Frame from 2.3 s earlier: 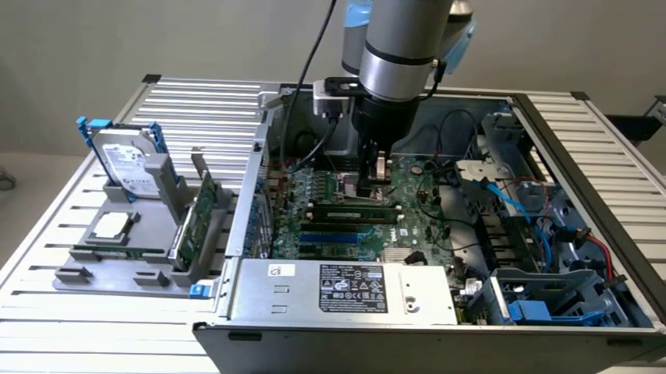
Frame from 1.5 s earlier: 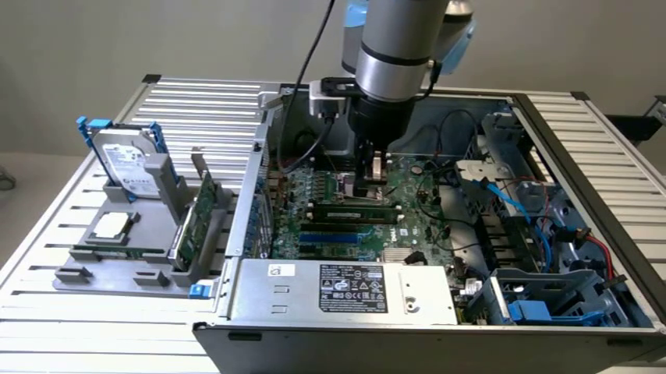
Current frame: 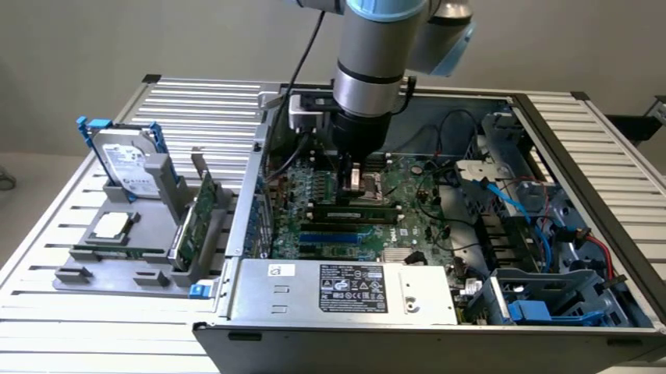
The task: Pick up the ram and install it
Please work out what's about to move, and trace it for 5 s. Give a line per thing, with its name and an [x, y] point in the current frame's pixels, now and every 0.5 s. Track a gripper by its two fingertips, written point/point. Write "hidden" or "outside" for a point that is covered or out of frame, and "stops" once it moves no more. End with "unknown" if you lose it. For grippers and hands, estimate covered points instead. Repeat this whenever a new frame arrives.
gripper: [342, 201]/[342, 201] [340, 203]/[340, 204] [340, 205]/[340, 205] [339, 207]/[339, 207] [342, 203]/[342, 203] [352, 199]/[352, 199] [362, 200]/[362, 200] [368, 200]/[368, 201] [371, 202]/[371, 203] [371, 206]/[371, 206] [370, 209]/[370, 209]

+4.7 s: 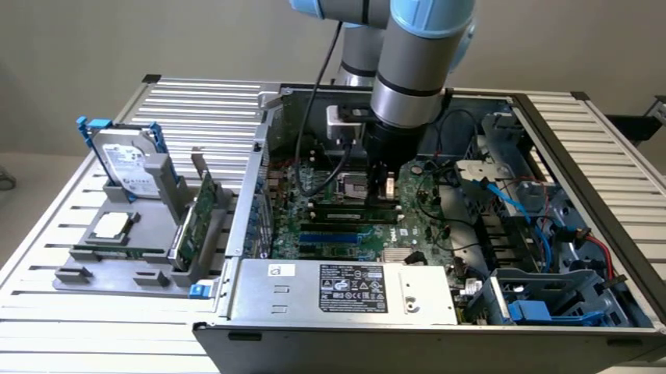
gripper: [370, 207]/[370, 207] [370, 210]/[370, 210] [370, 206]/[370, 207] [367, 198]/[367, 199] [363, 194]/[363, 195] stops

